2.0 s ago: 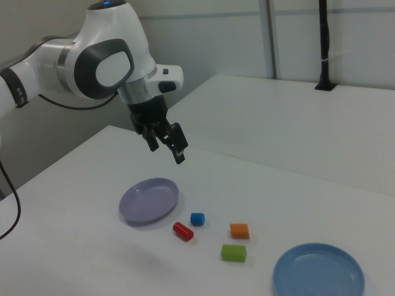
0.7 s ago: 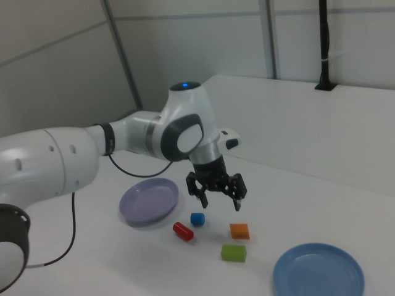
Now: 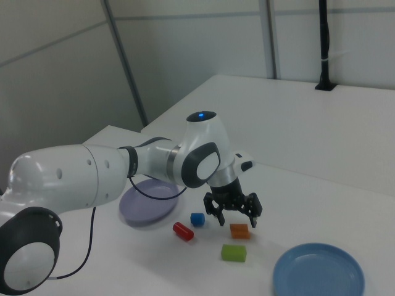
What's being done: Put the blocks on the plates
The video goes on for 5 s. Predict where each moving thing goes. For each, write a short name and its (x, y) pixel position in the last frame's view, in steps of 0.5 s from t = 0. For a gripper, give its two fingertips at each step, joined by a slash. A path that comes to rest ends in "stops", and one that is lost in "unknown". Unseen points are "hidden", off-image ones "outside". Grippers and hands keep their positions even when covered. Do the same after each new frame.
orange block: (239, 231) (261, 237) (283, 242) (296, 249) (298, 259) (299, 268) (300, 271) stops
green block: (234, 253) (234, 253) (234, 253) (234, 253) (234, 253) (234, 253) (237, 249) (243, 244) (249, 239) (273, 250) (301, 263)
gripper: (254, 226)/(224, 225) (253, 234)/(234, 232) (277, 226)/(260, 223) (319, 270)/(299, 262) (314, 276)/(292, 268) (298, 257)/(265, 243) (251, 250)/(219, 244) (249, 262)/(225, 260) (258, 251)/(236, 249) (303, 250)/(278, 244) (327, 269)/(307, 263)

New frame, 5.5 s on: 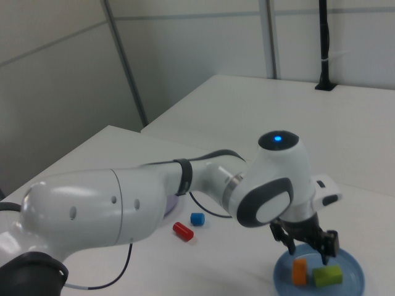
blue cylinder block: (197, 219) (197, 219) (197, 219) (197, 219) (197, 219) (189, 206) (178, 189) (169, 199) (162, 206) hidden hidden
gripper: (326, 264)/(297, 256) (255, 214)/(225, 205) (211, 216)/(183, 210) (215, 226)/(187, 224) (205, 223)/(187, 222) (207, 215)/(196, 214) (184, 194)/(173, 193) (165, 201)/(155, 202) (168, 200)/(151, 200) (182, 203)/(160, 198) (186, 232)/(168, 221)

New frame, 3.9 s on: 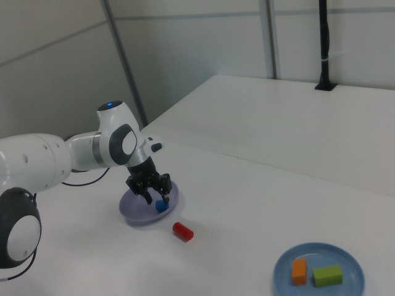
red cylinder block: (183, 231) (183, 231) (183, 231) (183, 231) (185, 232) (178, 201) (166, 188) (158, 195) (159, 197) stops
gripper: (168, 202)/(152, 202) (178, 200)/(156, 197) (187, 229)/(168, 218) (189, 239)/(171, 228) (192, 242)/(177, 233) (203, 211)/(190, 203) (161, 189)/(148, 184) (166, 200)/(152, 196) (167, 186)/(148, 182) (184, 177)/(167, 171) (180, 172)/(158, 163)

